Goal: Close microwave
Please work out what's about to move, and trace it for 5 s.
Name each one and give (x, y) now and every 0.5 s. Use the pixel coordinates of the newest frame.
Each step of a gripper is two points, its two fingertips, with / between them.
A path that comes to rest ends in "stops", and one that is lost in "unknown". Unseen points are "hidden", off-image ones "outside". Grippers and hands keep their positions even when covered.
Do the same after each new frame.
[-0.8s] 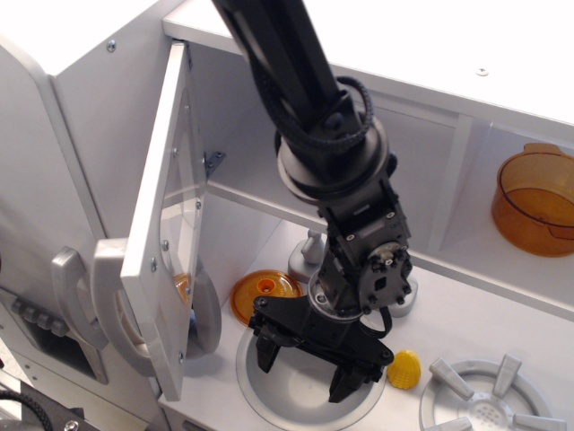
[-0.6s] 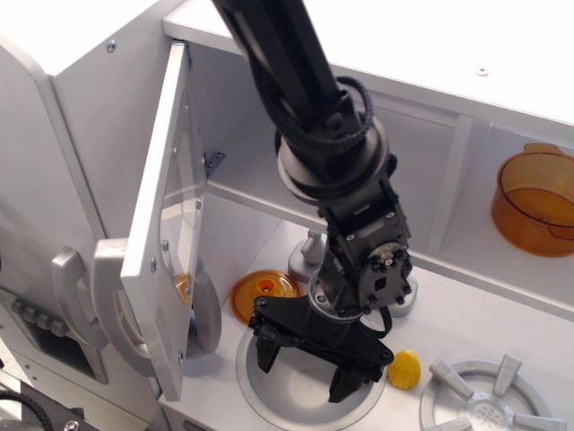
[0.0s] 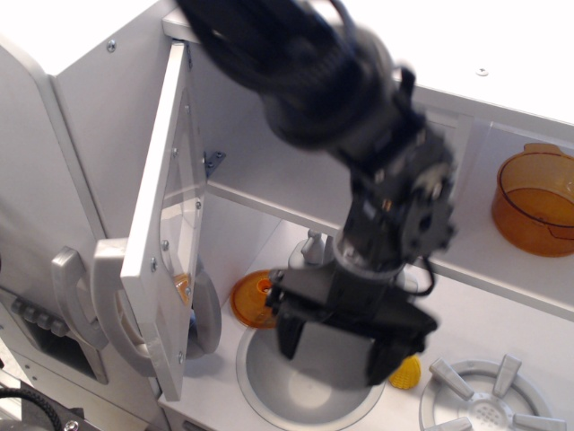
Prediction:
white microwave door: (170, 218) (170, 218) (170, 218) (170, 218) (170, 218) (183, 218) (214, 214) (250, 203) (276, 191) (287, 187) (288, 187)
black gripper: (288, 357)/(373, 383) (259, 295)/(366, 299) (197, 201)/(311, 193) (153, 177)/(261, 173) (117, 196)/(216, 198) (134, 219)/(230, 222) (195, 229)/(289, 231) (242, 222)/(343, 223) (273, 217)/(384, 218) (235, 233)/(338, 241) (191, 260)/(277, 273)

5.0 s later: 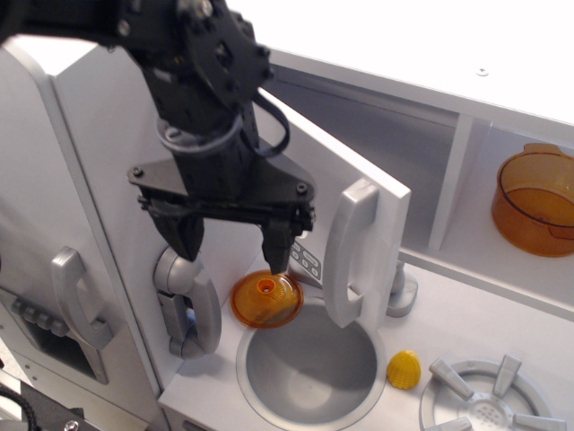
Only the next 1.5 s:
white microwave door: (288, 187) (288, 187) (299, 178) (311, 163)
black gripper: (191, 260)/(277, 273) (210, 252)/(293, 261) (239, 231)/(322, 236) (270, 208)/(350, 210)

